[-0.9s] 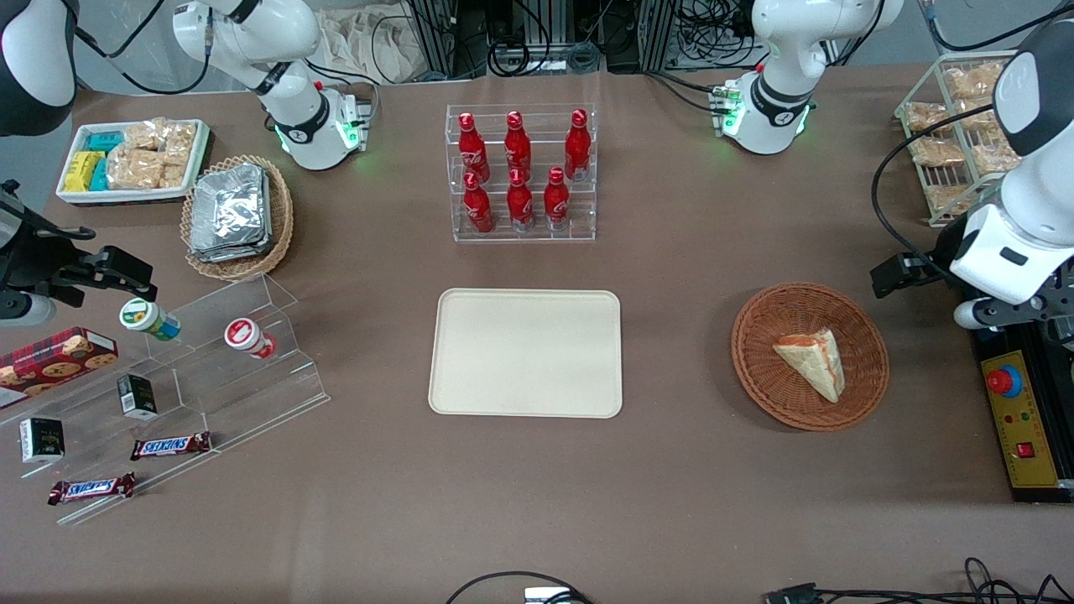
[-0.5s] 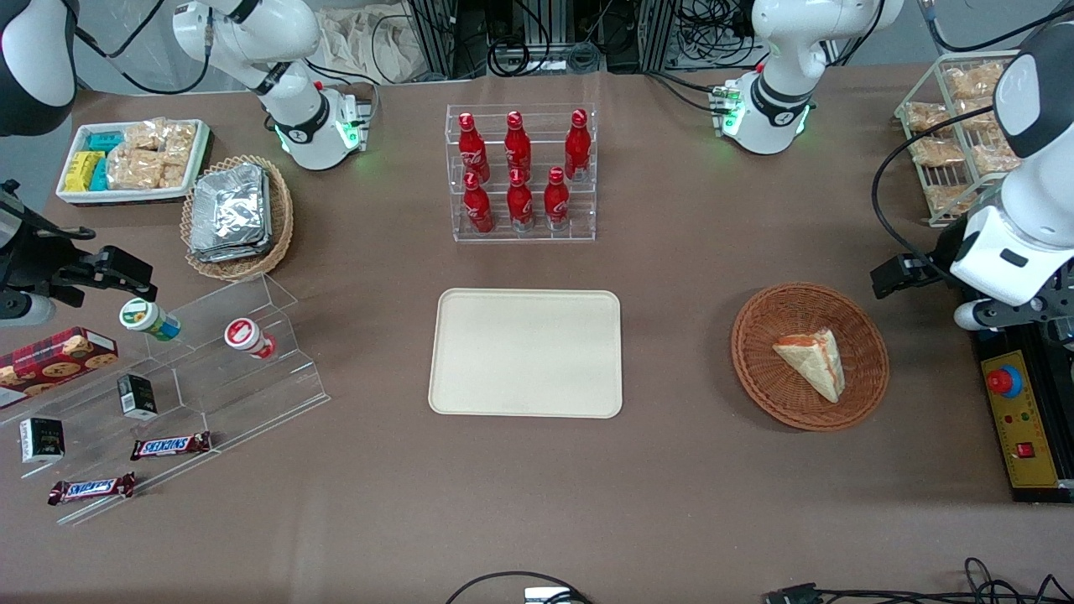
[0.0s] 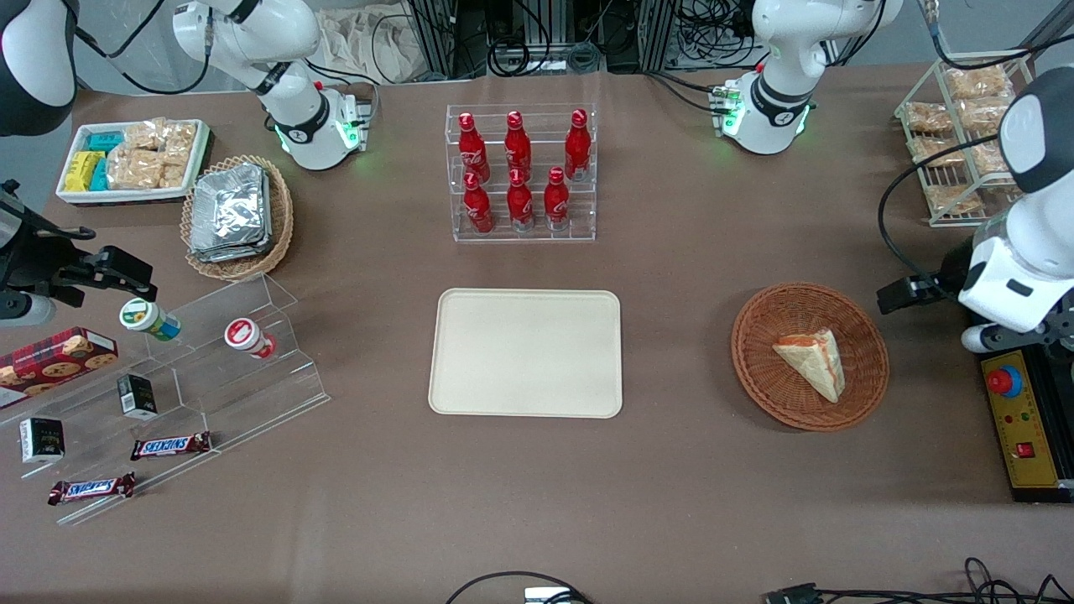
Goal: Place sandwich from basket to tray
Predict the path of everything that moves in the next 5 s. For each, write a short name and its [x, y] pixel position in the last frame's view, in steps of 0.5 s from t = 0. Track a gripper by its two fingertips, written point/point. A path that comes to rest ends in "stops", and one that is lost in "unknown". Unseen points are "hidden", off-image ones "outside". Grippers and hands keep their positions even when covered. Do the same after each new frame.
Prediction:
triangular sandwich: [814, 361] [814, 361] [814, 361] [814, 361] [814, 361] [829, 359] [844, 357] [845, 354] [747, 355] hidden hidden
gripper: [884, 306]/[946, 294] [843, 343]/[893, 326] [824, 363]/[863, 338] [808, 366]/[842, 338] [798, 364]/[829, 336] [808, 367]/[820, 355] [837, 362]/[848, 354] [849, 341]/[858, 338] [747, 333]/[757, 333] [644, 354]/[652, 353] [593, 348]/[601, 348]

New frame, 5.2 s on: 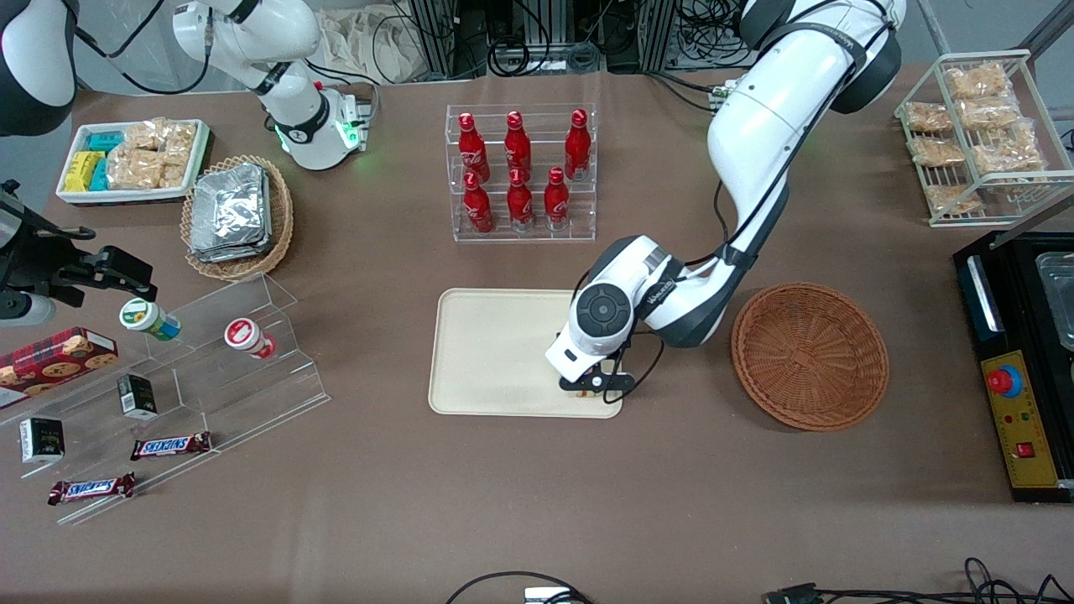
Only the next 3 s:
gripper: [587, 347]/[595, 347] [573, 350]/[609, 350] [588, 330]/[637, 329] [645, 283]/[698, 282] [721, 274]/[782, 271] [823, 276]/[890, 271] [887, 280]/[956, 277]

